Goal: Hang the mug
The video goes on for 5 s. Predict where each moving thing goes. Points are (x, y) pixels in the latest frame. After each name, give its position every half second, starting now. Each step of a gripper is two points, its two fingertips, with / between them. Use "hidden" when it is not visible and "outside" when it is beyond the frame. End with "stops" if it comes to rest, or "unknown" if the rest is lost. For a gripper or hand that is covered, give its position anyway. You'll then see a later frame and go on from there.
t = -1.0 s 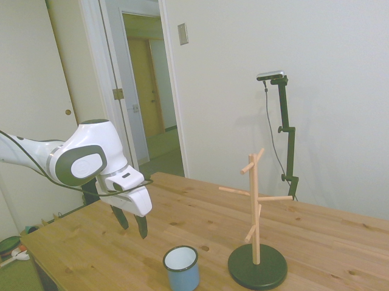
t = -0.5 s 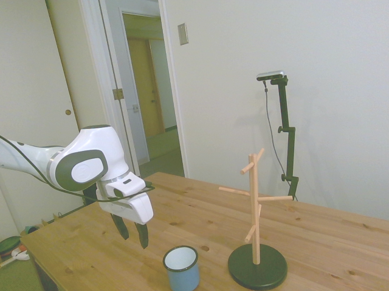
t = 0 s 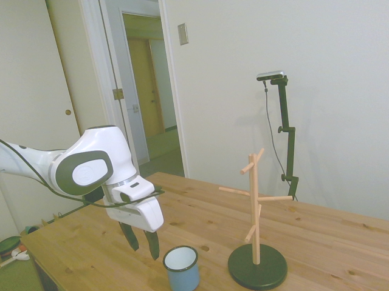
blue enamel mug: (182, 269) (182, 269) (180, 267) (178, 266) (177, 266) (174, 267) (179, 256) (196, 229) (200, 212) (202, 203) (204, 192)
gripper: (155, 255)/(136, 247) (170, 249)/(149, 244) (171, 252)/(150, 248) (168, 258)/(147, 254) (168, 267)/(154, 263) (164, 266)/(160, 265) (168, 262)/(168, 262) (184, 228)/(184, 228) (188, 215)/(188, 215) (190, 206)/(190, 206) (192, 194)/(192, 194)

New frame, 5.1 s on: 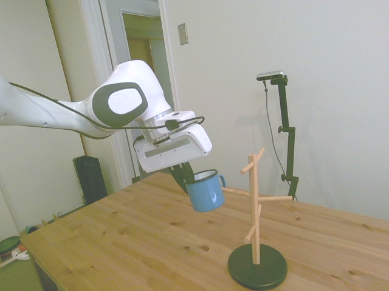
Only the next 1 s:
blue enamel mug: (205, 190) (213, 199) (229, 212)
gripper: (194, 194)/(194, 194) (201, 203)/(201, 203) (204, 207)/(204, 207)

